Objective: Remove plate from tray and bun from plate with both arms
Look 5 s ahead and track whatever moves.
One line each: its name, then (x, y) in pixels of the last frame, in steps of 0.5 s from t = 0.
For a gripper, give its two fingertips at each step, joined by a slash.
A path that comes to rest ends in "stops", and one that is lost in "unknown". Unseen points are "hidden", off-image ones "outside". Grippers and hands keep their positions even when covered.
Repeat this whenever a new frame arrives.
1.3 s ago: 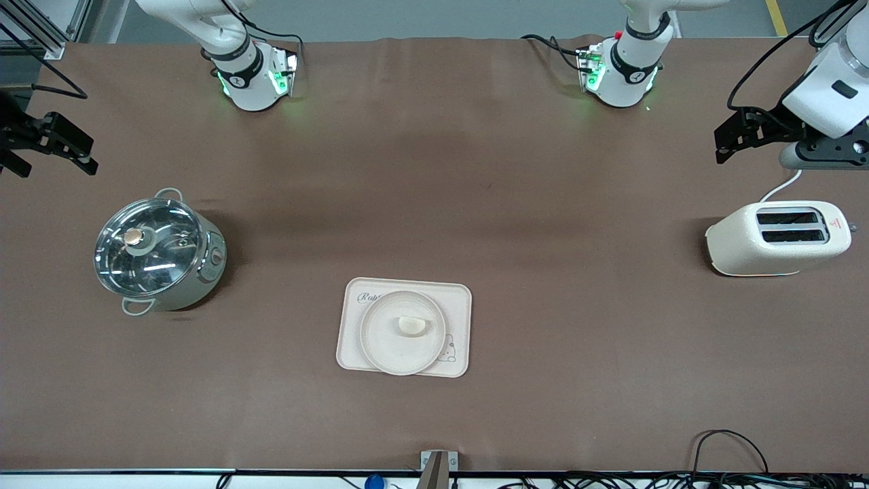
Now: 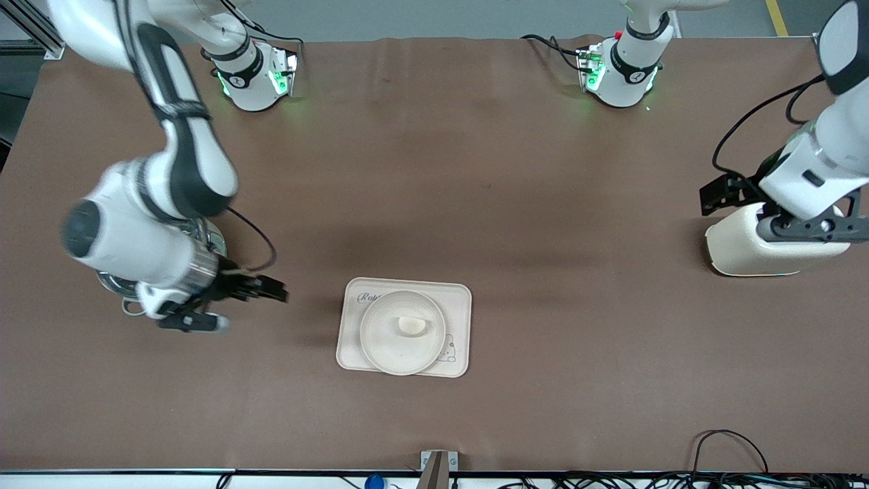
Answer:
round cream plate: (403, 331) (403, 331) (409, 322) (424, 295) (439, 268) (451, 246) (457, 236) stops
small white bun: (411, 326) (411, 326) (417, 316) (433, 289) (449, 262) (462, 238) (468, 223) (471, 216) (471, 216) (471, 216) hidden
robot's left gripper: (706, 211)/(762, 212) (679, 224)/(734, 228) (656, 218)/(710, 226) (663, 221)/(716, 229) (663, 222)/(716, 229) (656, 220)/(709, 228) (650, 226)/(703, 235) (607, 245)/(657, 254) (540, 246)/(584, 244) (481, 236)/(516, 220) (462, 234)/(489, 213)
robot's right gripper: (244, 296)/(281, 297) (335, 333)/(368, 337) (360, 337)/(378, 339) (372, 338)/(374, 338) (391, 298)/(393, 298) (419, 237)/(420, 237) (415, 230)/(430, 228) (379, 255)/(411, 252) (254, 296)/(295, 291) (103, 263)/(152, 261) (42, 194)/(96, 197)

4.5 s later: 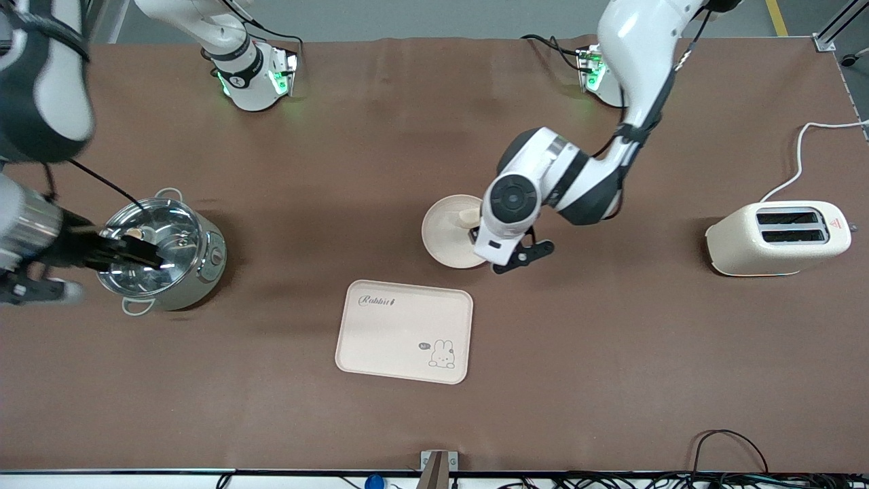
small white bun: (471, 216) hidden hidden hidden hidden hidden (546, 278) (563, 283) (594, 292) (611, 296) (611, 296)
robot's left gripper: (485, 236)/(520, 221) (461, 235)/(489, 213) (462, 229)/(486, 210) (464, 226)/(484, 210) (468, 222)/(476, 216) (467, 225)/(469, 223) (493, 257)/(496, 255) (604, 298)/(607, 296) (612, 304)/(620, 300) (612, 322)/(642, 304) (676, 303)/(719, 283)
robot's right gripper: (112, 268)/(161, 266) (41, 195)/(95, 197) (43, 181)/(99, 183) (30, 174)/(88, 176) (27, 175)/(85, 178) (22, 175)/(81, 178) (22, 175)/(81, 178) (15, 173)/(76, 177) stops

